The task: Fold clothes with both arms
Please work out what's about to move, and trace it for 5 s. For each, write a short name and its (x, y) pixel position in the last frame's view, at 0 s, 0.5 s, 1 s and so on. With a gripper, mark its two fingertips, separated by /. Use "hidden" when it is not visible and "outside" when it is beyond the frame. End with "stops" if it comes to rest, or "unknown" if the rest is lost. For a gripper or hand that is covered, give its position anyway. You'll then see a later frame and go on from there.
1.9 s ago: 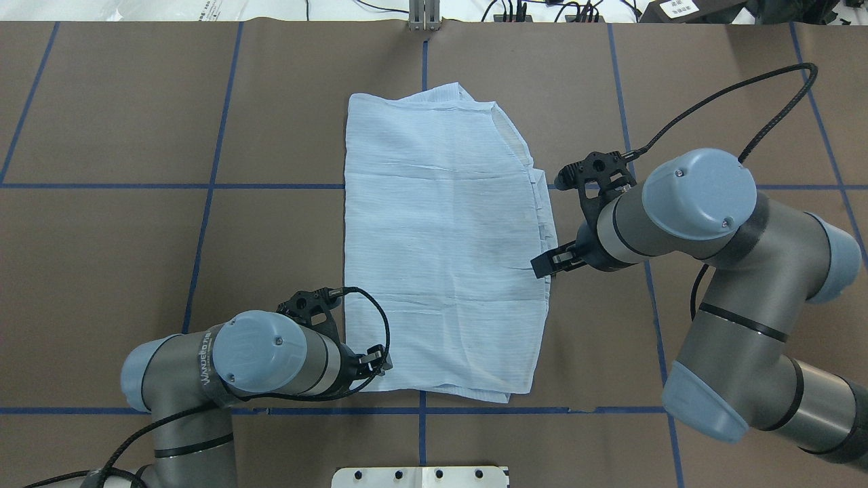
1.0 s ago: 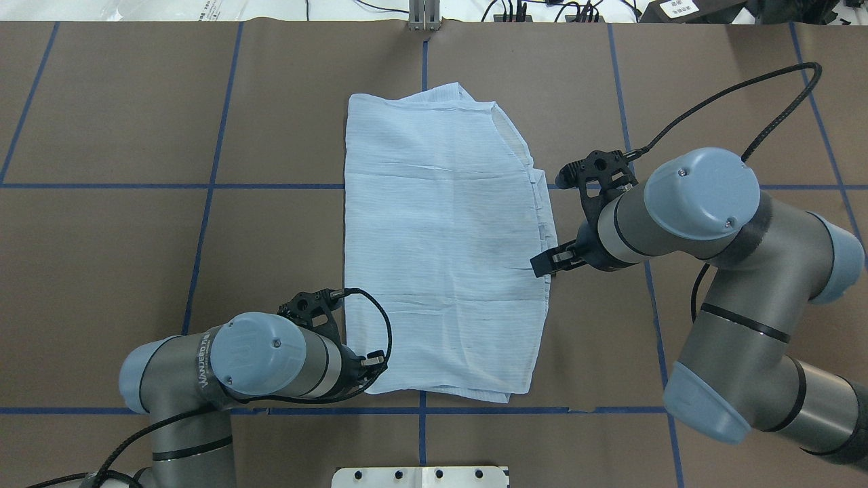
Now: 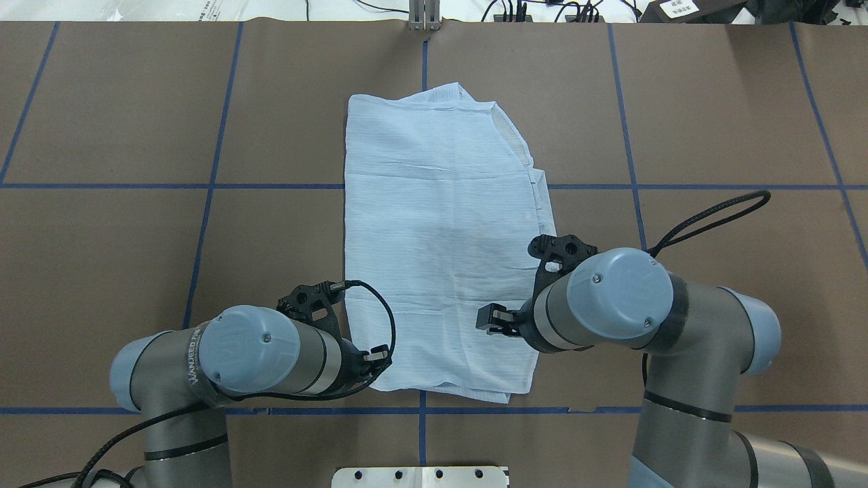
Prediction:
light blue shirt: (445, 247) (445, 247) (445, 247) (445, 247) (445, 247) (445, 247) (445, 247) (445, 247) (443, 262) (438, 303) (431, 333)
robot's left gripper: (370, 373)/(371, 373) (371, 372)/(372, 372) (372, 371)/(372, 371) (372, 371)/(372, 371) (372, 372)/(372, 371) (371, 372)/(372, 372) (372, 373)/(373, 373) (373, 372)/(374, 371) (366, 387)/(367, 386) (354, 427)/(354, 427) (334, 476)/(335, 475)
robot's right gripper: (492, 329)/(546, 341) (480, 338)/(528, 366) (474, 354)/(519, 385) (474, 373)/(519, 403) (473, 375)/(516, 404) (484, 380)/(500, 391) (491, 381)/(492, 381) (489, 376)/(490, 376) (487, 394)/(488, 394) (476, 440)/(477, 440) (480, 442)/(481, 443)

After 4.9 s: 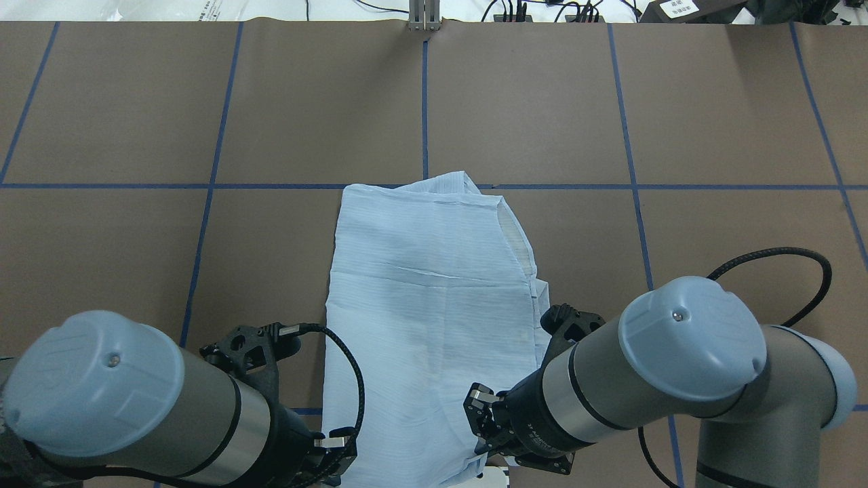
light blue shirt: (433, 336) (428, 316) (430, 288) (429, 278) (428, 272) stops
robot's left gripper: (336, 471)/(337, 471) (343, 421)/(344, 421) (335, 290)/(336, 290) (346, 219)/(346, 219) (340, 203)/(341, 203) (345, 201)/(346, 201) (321, 193)/(349, 178) (258, 167)/(301, 145) (133, 130)/(179, 121) outside outside
robot's right gripper: (480, 448)/(482, 449) (469, 378)/(470, 379) (467, 296)/(468, 297) (449, 230)/(450, 231) (440, 196)/(441, 196) (435, 190)/(436, 191) (422, 168)/(455, 186) (441, 145)/(489, 163) (594, 104)/(643, 104) (776, 110)/(829, 94) outside

